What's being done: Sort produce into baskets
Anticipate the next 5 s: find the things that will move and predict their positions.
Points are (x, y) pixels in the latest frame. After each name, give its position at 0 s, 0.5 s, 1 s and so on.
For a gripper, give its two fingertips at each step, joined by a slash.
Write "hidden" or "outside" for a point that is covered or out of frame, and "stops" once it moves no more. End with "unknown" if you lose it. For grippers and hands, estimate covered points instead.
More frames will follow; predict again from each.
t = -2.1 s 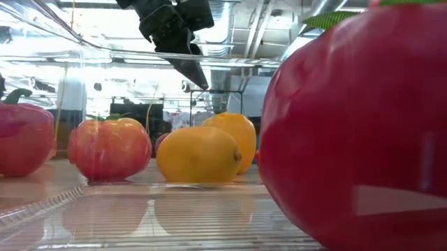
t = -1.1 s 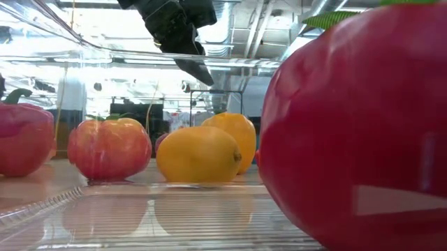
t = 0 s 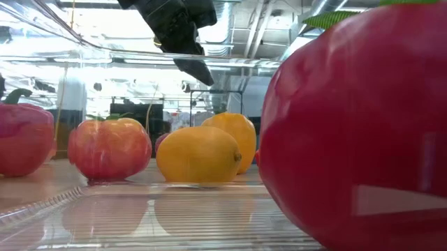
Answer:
yellow bell pepper: (228, 143) (228, 143) (228, 143) (228, 143) (231, 143) (236, 144) (245, 134) (260, 84) (253, 90) (240, 112) hidden
left gripper: (212, 86)/(213, 84) (212, 85)/(214, 82) (217, 77)/(219, 73) (224, 88)/(223, 84) (229, 117)/(222, 113) (227, 144)/(219, 140) (235, 137)/(232, 131) (253, 88)/(251, 81) (249, 94)/(246, 88) (239, 116)/(236, 111) (233, 119)/(232, 115)
right gripper: outside outside (328, 42)/(339, 42) (306, 68)/(316, 68) (303, 81)/(313, 81) (301, 83)/(311, 83) (303, 84)/(314, 84) (309, 81)/(320, 81) (310, 80)/(320, 80) (308, 80)/(318, 80) (305, 79)/(315, 79)

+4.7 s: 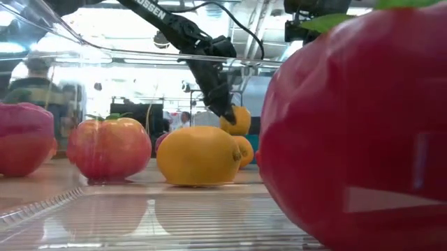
bright red produce: (272, 158) (272, 158) (272, 158) (272, 158) (272, 158) (270, 158) (267, 158) (272, 135) (286, 78) (329, 25) hidden
left gripper: (235, 125)/(232, 120) (232, 116)/(232, 112) (230, 107)/(233, 103) (224, 97)/(229, 92) (215, 86)/(217, 78) (196, 78)/(199, 68) (171, 80)/(174, 66) (162, 87)/(166, 69) (164, 85)/(168, 68) (166, 82)/(169, 64) (168, 77)/(170, 56)
right gripper: (307, 80)/(318, 80) (303, 79)/(314, 79) (299, 78)/(310, 78) (293, 81)/(303, 81) (277, 102)/(291, 104) (264, 137)/(282, 140) (265, 156)/(279, 157) (272, 135)/(283, 135) (287, 79)/(298, 78) (318, 28)/(342, 26) outside

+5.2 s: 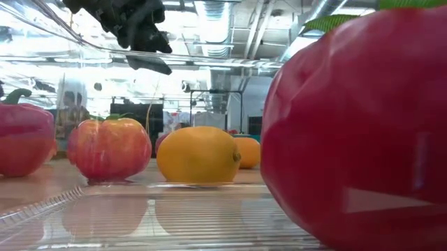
dark red apple: (169, 147) (169, 147) (169, 147) (169, 147) (169, 147) (169, 147) (169, 147) (165, 147) (163, 147) (168, 138) (190, 93)
left gripper: (170, 75)/(171, 52) (168, 75)/(172, 57) (167, 75)/(174, 61) (165, 75)/(174, 66) (164, 76)/(172, 69) (161, 78)/(171, 75) (159, 119)/(173, 113) (160, 143)/(172, 140) (162, 148)/(172, 145) (166, 140)/(177, 136) (187, 94)/(198, 91)
right gripper: outside outside outside outside outside outside (351, 43)/(365, 43) (337, 51)/(351, 51) (335, 52)/(349, 52) stops

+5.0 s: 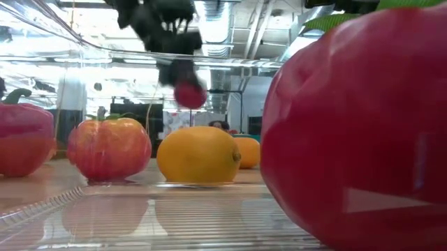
dark red apple: (190, 93) hidden hidden (142, 3) (148, 95) (152, 137) (132, 137) (119, 137) stops
left gripper: (187, 94)/(198, 91) (174, 52)/(184, 45) (158, 28)/(178, 14) (143, 65)/(189, 42) (136, 61)/(183, 53) (155, 52)/(183, 46) (172, 40)/(207, 24) (194, 57)/(199, 49) (200, 73)/(198, 69) (198, 79)/(200, 75) (198, 79)/(200, 75)
right gripper: (334, 52)/(348, 52) (333, 52)/(347, 52) (332, 52)/(346, 52) (330, 52)/(344, 52) (317, 52)/(331, 52) (270, 59)/(279, 54) (255, 70)/(263, 65) (251, 91)/(259, 85) (247, 123)/(264, 121) (246, 140)/(269, 142) (242, 140)/(267, 141)

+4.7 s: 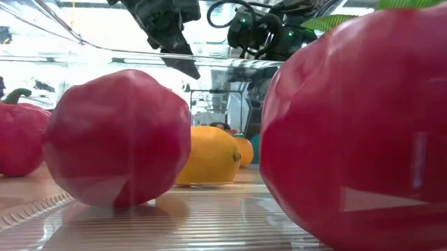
orange oval fruit: (236, 152) (236, 152) (236, 152) (236, 151) (236, 146) (255, 93) hidden hidden hidden hidden hidden
left gripper: (198, 79)/(200, 75) (198, 79)/(200, 75) (198, 79)/(200, 75) (198, 79)/(200, 75) (198, 79)/(200, 75) (198, 79)/(201, 70) (198, 79)/(202, 66) (198, 79)/(203, 66) (198, 79)/(202, 68) (199, 78)/(199, 74) (195, 80)/(197, 77)
right gripper: (246, 142)/(269, 143) (239, 138)/(266, 140) (233, 135)/(264, 137) (239, 159)/(244, 153) (240, 158)/(244, 151) (256, 101)/(261, 95) (282, 93)/(289, 90) (299, 112)/(308, 110) (307, 122)/(318, 120) stops

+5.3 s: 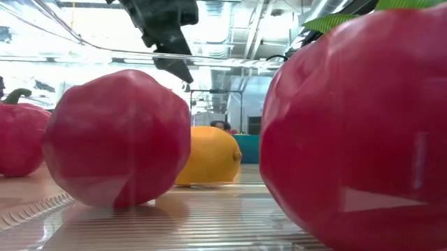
red-yellow apple: hidden hidden hidden hidden hidden hidden hidden (170, 0) (177, 3) (184, 11) (178, 14)
left gripper: (190, 83)/(193, 80) (168, 77)/(172, 74) (120, 100)/(157, 87) (87, 128)/(146, 119) (91, 129)/(151, 128) (127, 78)/(171, 75) (163, 27)/(191, 21) (156, 21)/(192, 11) (138, 46)/(186, 48) (134, 53)/(203, 47) (131, 53)/(210, 49)

